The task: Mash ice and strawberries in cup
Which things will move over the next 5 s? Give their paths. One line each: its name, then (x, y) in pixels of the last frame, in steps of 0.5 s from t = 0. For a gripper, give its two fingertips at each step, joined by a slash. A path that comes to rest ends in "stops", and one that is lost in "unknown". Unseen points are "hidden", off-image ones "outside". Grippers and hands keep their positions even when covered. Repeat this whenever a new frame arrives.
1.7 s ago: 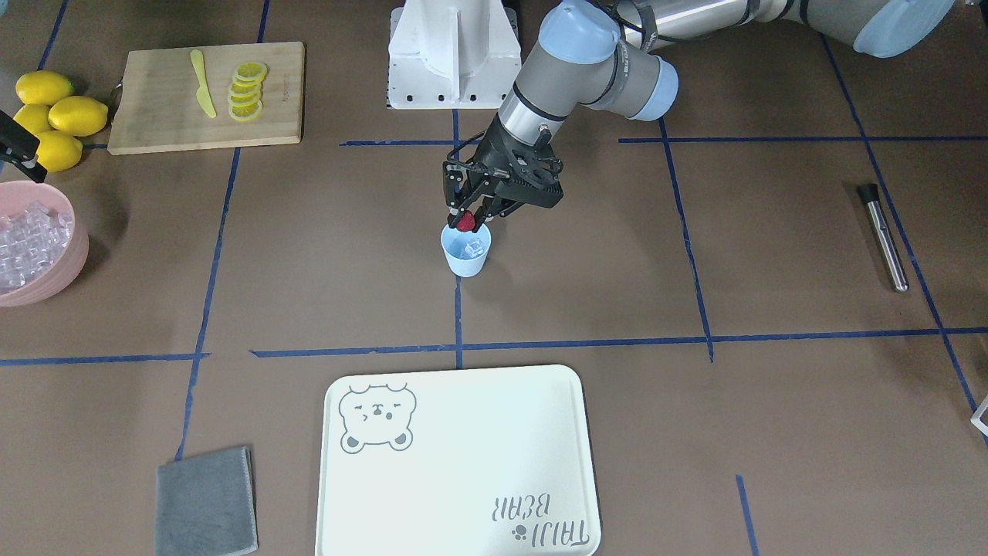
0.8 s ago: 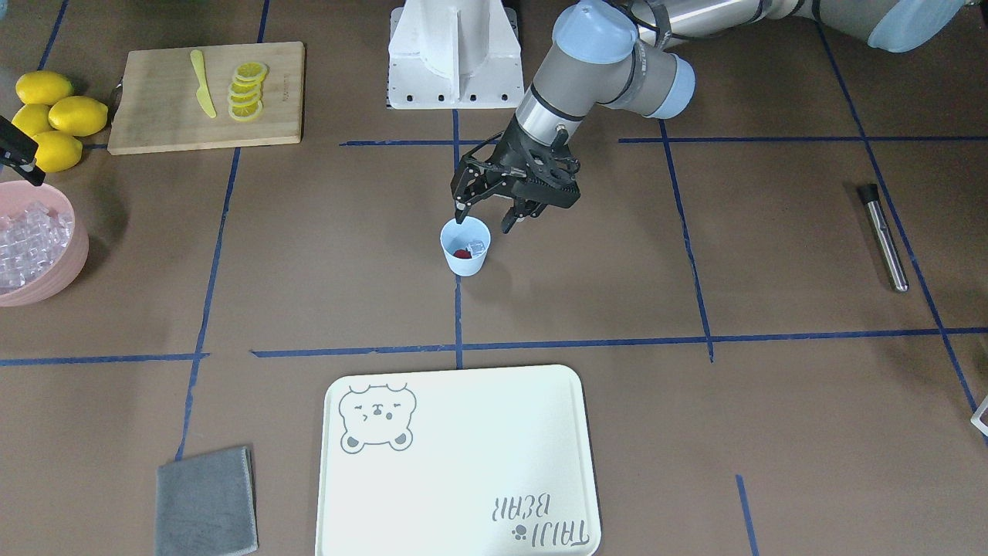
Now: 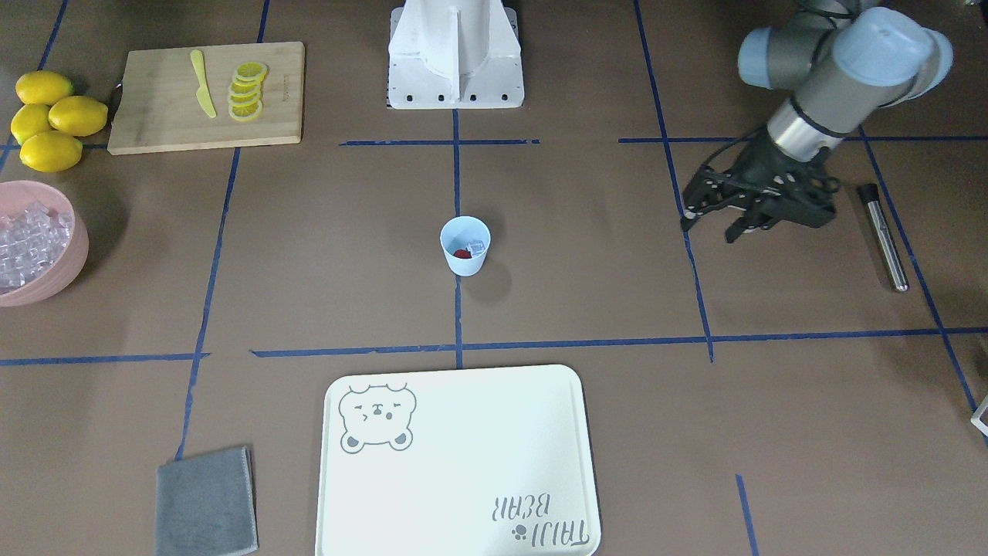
robot's left gripper: (728, 241)/(687, 231) (883, 243)/(840, 235) (909, 253)/(869, 252) (917, 268)/(878, 269) (912, 262)/(876, 265) (907, 262)/(872, 263) (906, 262)/(873, 263) (905, 262)/(873, 263) (904, 261)/(873, 263) (903, 262)/(875, 263) (893, 263)/(879, 263)

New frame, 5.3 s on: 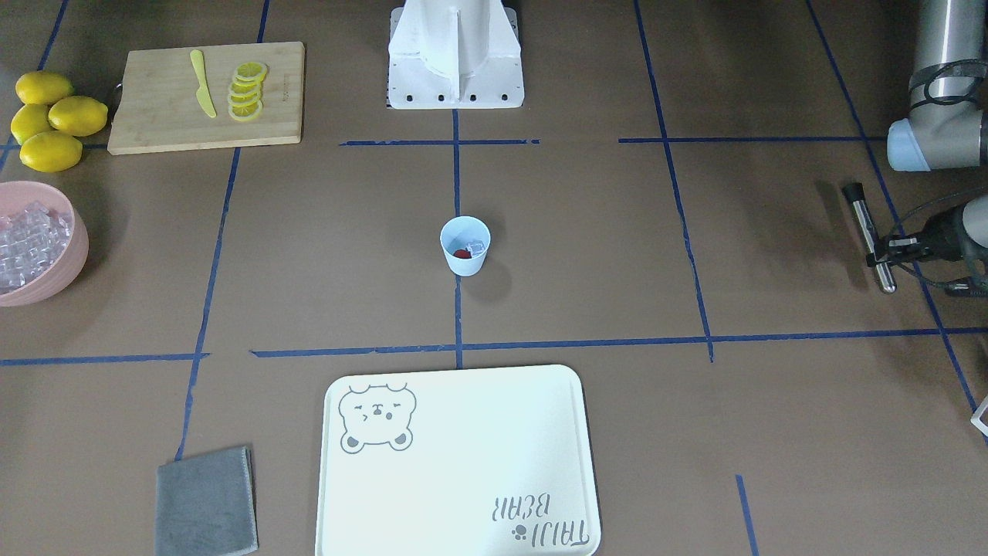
steel muddler with black tip: (869, 236) (811, 206) (705, 183) (574, 170) (456, 160) (458, 184) (461, 201) (462, 205) (459, 204) (456, 203) (457, 188)
robot's left gripper: (881, 263)/(867, 263) (834, 237)/(819, 231) (694, 193)/(679, 181) (551, 174)/(537, 158) (448, 161)/(433, 145) (460, 192)/(445, 177) (461, 196)/(446, 182) (462, 205)/(448, 192) (458, 206)/(445, 193) (456, 205)/(443, 191) (445, 182)/(431, 168)

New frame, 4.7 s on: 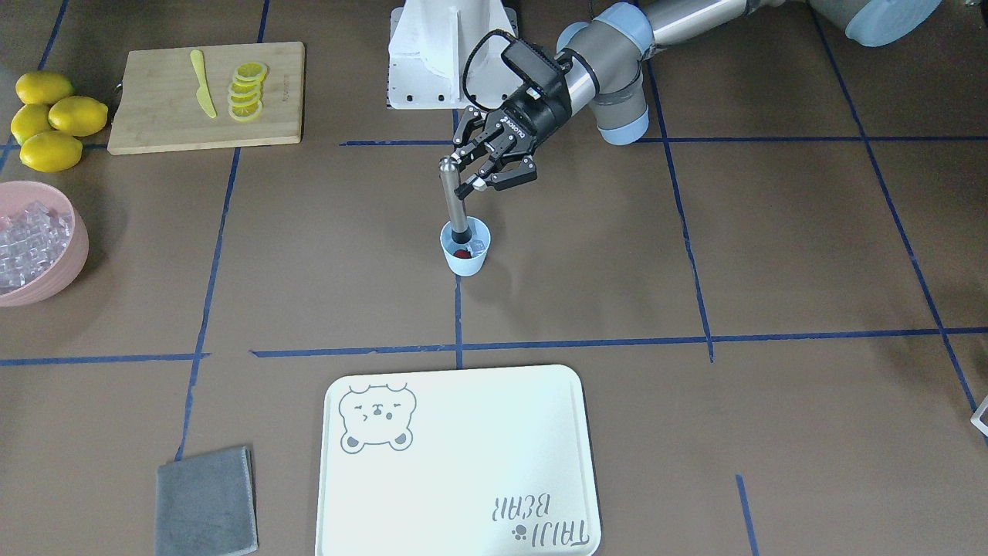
steel muddler with black tip: (454, 202) (460, 174) (472, 148) (592, 174) (712, 201) (788, 214) (824, 216) (851, 218) (856, 218) stops
robot's left gripper: (452, 199)/(439, 185) (437, 160)/(423, 146) (477, 156)/(460, 144) (578, 222)/(558, 213) (745, 248)/(725, 242) (834, 237)/(815, 237) (856, 242)/(839, 244) (865, 242)/(848, 244) stops

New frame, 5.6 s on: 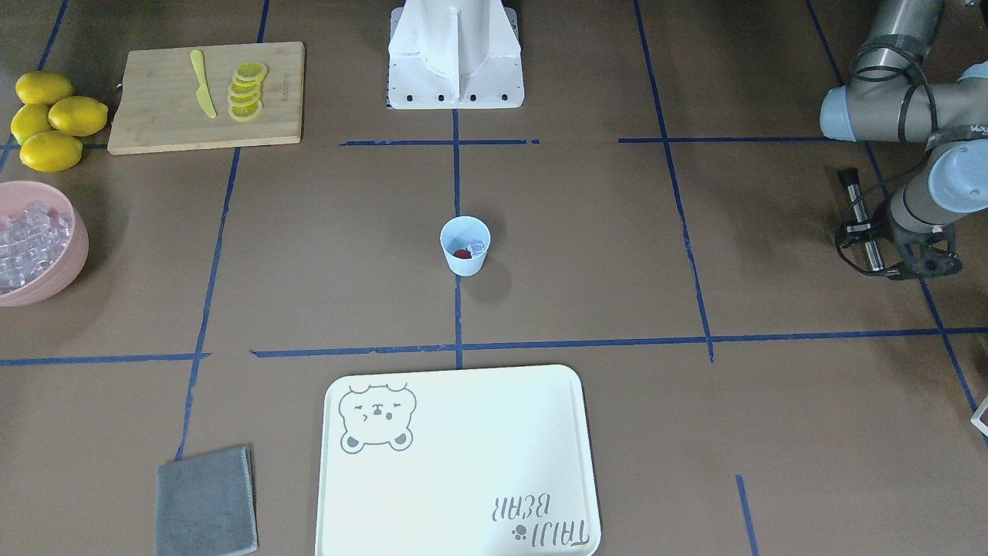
robot's left gripper: (886, 239)/(843, 244) (903, 239)/(855, 245) outside/(942, 222) outside outside outside outside outside outside stops

